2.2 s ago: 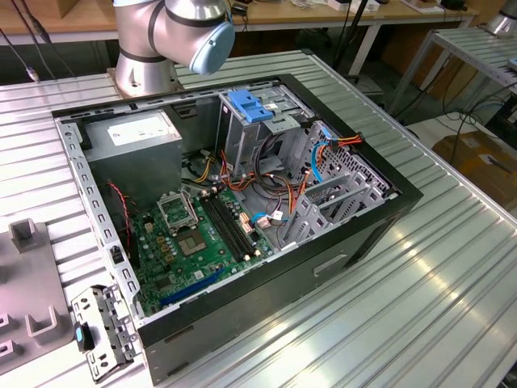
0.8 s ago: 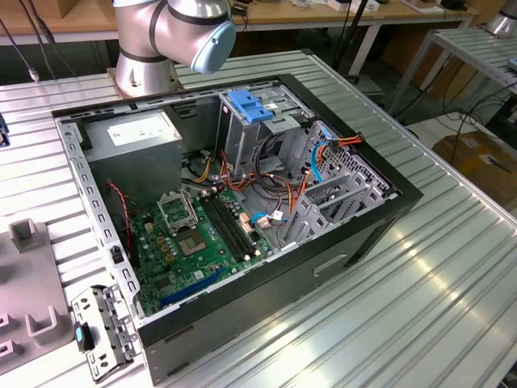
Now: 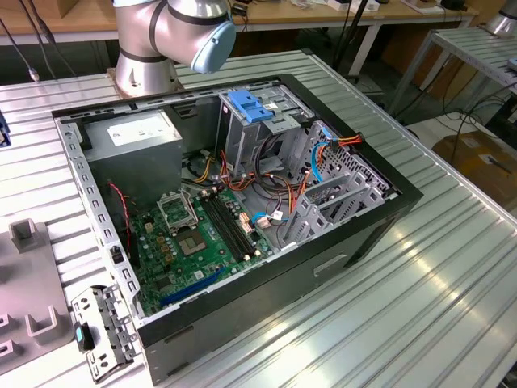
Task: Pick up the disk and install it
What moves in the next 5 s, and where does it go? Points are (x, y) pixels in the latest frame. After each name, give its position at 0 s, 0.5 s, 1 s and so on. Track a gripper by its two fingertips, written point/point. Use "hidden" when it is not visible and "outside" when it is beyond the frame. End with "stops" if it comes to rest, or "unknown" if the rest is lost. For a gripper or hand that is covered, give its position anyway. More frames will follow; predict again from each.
hard disk in blue caddy: (0, 86) (0, 85) (0, 83) (0, 80) (0, 77) (0, 71) (9, 68) (25, 65) (49, 63) (68, 62) (86, 61)
gripper: outside outside outside outside outside outside outside outside (3, 33)/(6, 49) (25, 31)/(30, 46) (49, 30)/(55, 44)

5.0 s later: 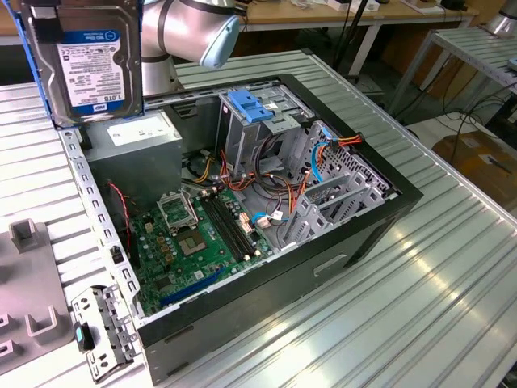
hard disk in blue caddy: (86, 61) (94, 66) (102, 71) (109, 76) (120, 79) (135, 79) (165, 75) (182, 72) (191, 71) (200, 70) (205, 70)
gripper: (49, 30)/(55, 44) (63, 29)/(69, 44) (67, 35)/(74, 50) (73, 44)/(80, 60) (84, 52)/(91, 68) (107, 51)/(115, 67) (135, 48)/(144, 63) (164, 45)/(173, 60) (177, 44)/(187, 58) stops

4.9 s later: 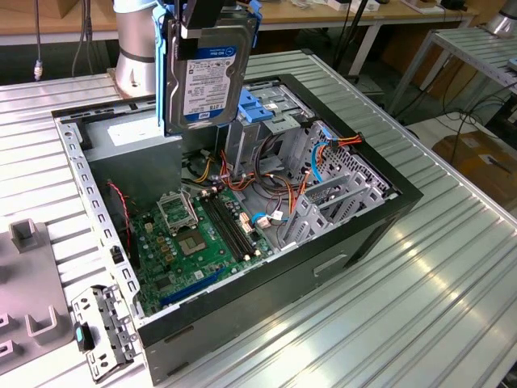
hard disk in blue caddy: (205, 70) (206, 71) (212, 78) (221, 91) (229, 101) (243, 110) (255, 113) (266, 112) (274, 113) (281, 115) (289, 116)
gripper: (178, 44)/(188, 58) (178, 44)/(188, 58) (182, 49)/(192, 63) (195, 65)/(206, 81) (204, 77)/(216, 94) (216, 88)/(229, 105) (230, 89)/(243, 105) (243, 88)/(255, 103) (243, 88)/(256, 103) (244, 89)/(257, 105) (273, 92)/(286, 108)

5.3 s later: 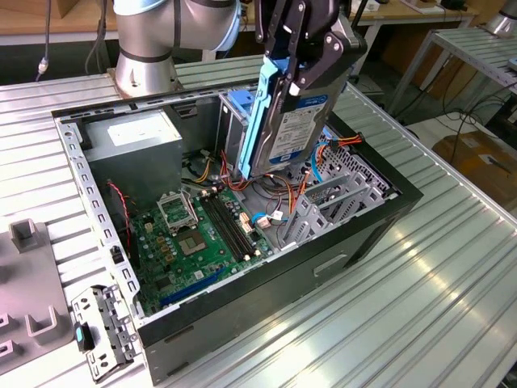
hard disk in blue caddy: (294, 116) (303, 120) (312, 124) (321, 128) (330, 132) (339, 137) (348, 140) (356, 143) (356, 144) (355, 147) (353, 149)
gripper: (274, 92)/(288, 108) (280, 99)/(294, 115) (288, 103)/(303, 119) (305, 105)/(320, 121) (318, 107)/(333, 122) (327, 113)/(342, 128) (337, 117)/(352, 132) (347, 119)/(362, 133) (346, 121)/(361, 134) (343, 120)/(358, 133) (343, 125)/(358, 138)

